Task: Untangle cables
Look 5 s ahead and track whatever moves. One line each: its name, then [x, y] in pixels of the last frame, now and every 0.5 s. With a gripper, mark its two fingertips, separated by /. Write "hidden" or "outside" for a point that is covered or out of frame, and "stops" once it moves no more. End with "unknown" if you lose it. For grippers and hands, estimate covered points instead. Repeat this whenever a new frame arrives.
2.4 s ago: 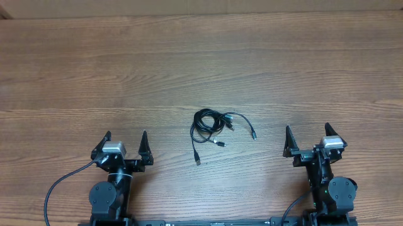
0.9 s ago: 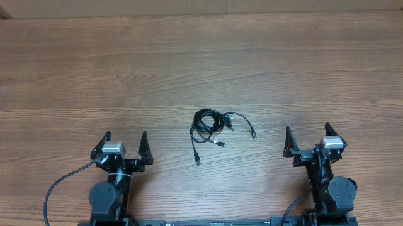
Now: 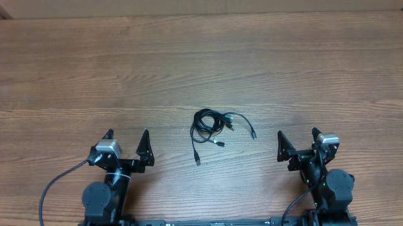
tangled black cable bundle: [212, 126] [212, 126] [212, 126] [212, 126] [212, 126] [207, 131] [220, 118] [241, 132] [247, 134] [247, 134] [244, 132]
robot's left gripper: [114, 130]/[146, 130] [129, 118]/[159, 117] [148, 102]/[176, 100] [155, 105]/[182, 103] [180, 113]/[204, 118] [195, 120]/[196, 120] [214, 106]/[214, 106] [240, 120]/[240, 120] [247, 124]/[247, 124] [252, 126]/[252, 126] [249, 123]/[249, 123]
robot's right gripper: [281, 134]/[312, 131] [283, 135]/[314, 136] [280, 130]/[310, 134] [275, 128]/[304, 131] [275, 128]/[303, 131] [275, 128]/[303, 131] [266, 121]/[291, 122] [255, 129]/[269, 130] [259, 129]/[270, 130] [256, 129]/[264, 129] [263, 130]/[263, 130]

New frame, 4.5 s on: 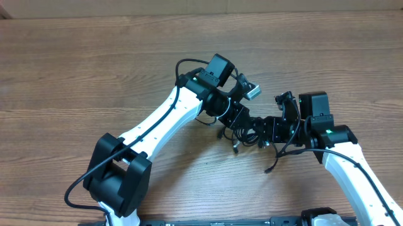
tangled black cable bundle: [247, 134] [244, 132] [242, 131] [242, 130] [245, 129] [242, 129] [241, 129] [241, 129] [241, 129] [240, 129] [243, 127]
robot's left gripper: [252, 126]/[252, 126] [249, 123]/[249, 123] [242, 124]/[242, 124] [246, 122]/[246, 122] [249, 121]/[249, 121] [247, 121]/[247, 121] stops
robot's right gripper: [256, 129]/[264, 129] [263, 130]/[263, 130] [267, 133]/[269, 133] [247, 133]/[265, 128] [250, 130]/[256, 127] [249, 130]/[257, 126] [251, 127]/[255, 125] [253, 128]/[254, 127] [253, 127]/[255, 126] [252, 126]/[256, 125] [258, 126]/[259, 125]

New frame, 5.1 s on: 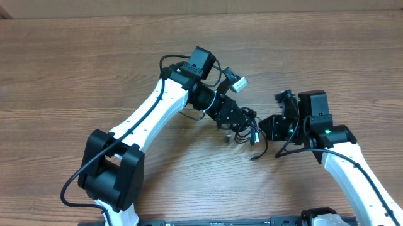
tangled black cable bundle: [244, 126] [243, 126] [242, 126] [244, 126] [240, 124] [225, 123] [213, 122] [217, 127] [224, 131] [227, 133] [227, 134]
robot's left gripper: [244, 121]/[244, 121] [244, 121]/[244, 121] [244, 121]/[244, 121] [251, 122]/[251, 122] [247, 119]/[247, 119] [230, 117]/[230, 118] [206, 113]/[207, 113] [209, 117]/[209, 117] [221, 121]/[221, 121] [227, 124]/[227, 124] [227, 124]/[227, 124]
robot's right gripper: [264, 126]/[264, 126] [287, 137]/[288, 137] [260, 126]/[276, 126] [258, 124]/[272, 123] [258, 111]/[265, 110] [259, 115]/[268, 118] [256, 117]/[270, 118] [239, 121]/[255, 119] [247, 124]/[264, 122] [249, 127]/[261, 125] [246, 133]/[260, 130]

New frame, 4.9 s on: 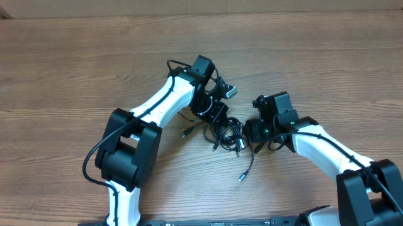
tangled black cable bundle: [227, 134] [227, 134] [232, 135] [239, 133] [245, 133] [250, 133] [252, 131] [250, 129] [249, 126] stops
robot's left gripper: [227, 124]/[227, 124] [227, 125]/[227, 125] [232, 126]/[232, 126] [232, 126]/[232, 126] [231, 130]/[231, 130] [230, 130]/[231, 130] [226, 131]/[226, 131] [221, 126]/[221, 126] [226, 120]/[239, 124] [229, 111]/[246, 117] [231, 114]/[246, 121]
robot's right gripper: [246, 132]/[260, 129] [246, 134]/[260, 131] [247, 133]/[258, 131] [255, 133]/[255, 133] [291, 141]/[292, 142] [299, 139]/[308, 147] [299, 140]/[308, 147] [283, 132]/[289, 136] [271, 138]/[280, 143] [265, 134]/[288, 146] [266, 134]/[289, 145]

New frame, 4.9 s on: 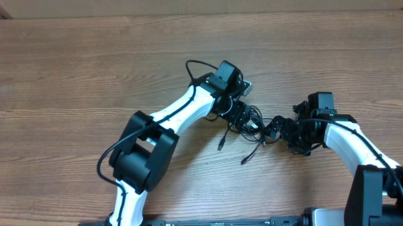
tangled black cable bundle: [249, 125] [246, 129] [245, 133] [248, 138] [250, 143] [249, 143] [247, 141] [246, 141] [248, 139] [251, 140] [253, 141]
robot's left gripper: [231, 112]/[247, 120] [237, 117]/[239, 118] [235, 123]/[235, 123] [246, 125]/[246, 125] [248, 129]/[248, 129] [246, 126]/[246, 126] [245, 127]/[245, 127] [243, 129]/[243, 129] [245, 126]/[245, 126] [250, 128]/[250, 128] [250, 128]/[250, 128]
robot's right gripper: [266, 134]/[289, 145] [266, 136]/[290, 147] [269, 132]/[294, 142] [260, 138]/[276, 139] [261, 141]/[275, 141] [261, 149]/[268, 149] [278, 150]/[278, 150] [293, 141]/[316, 159] [261, 137]/[280, 143] [257, 133]/[268, 134] [259, 136]/[266, 136]

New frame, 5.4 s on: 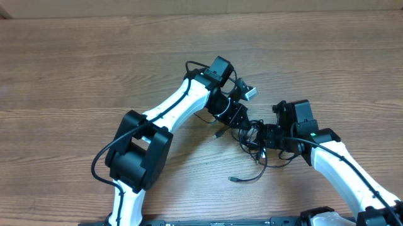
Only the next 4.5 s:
robot's right gripper: [261, 137]/[268, 137] [264, 137]/[266, 137] [264, 139]/[266, 139] [263, 138]/[267, 138] [260, 136]/[265, 136] [263, 136]/[263, 136] [255, 140]/[271, 140] [255, 139]/[261, 138] [256, 140]/[262, 138] [258, 139]/[258, 139]

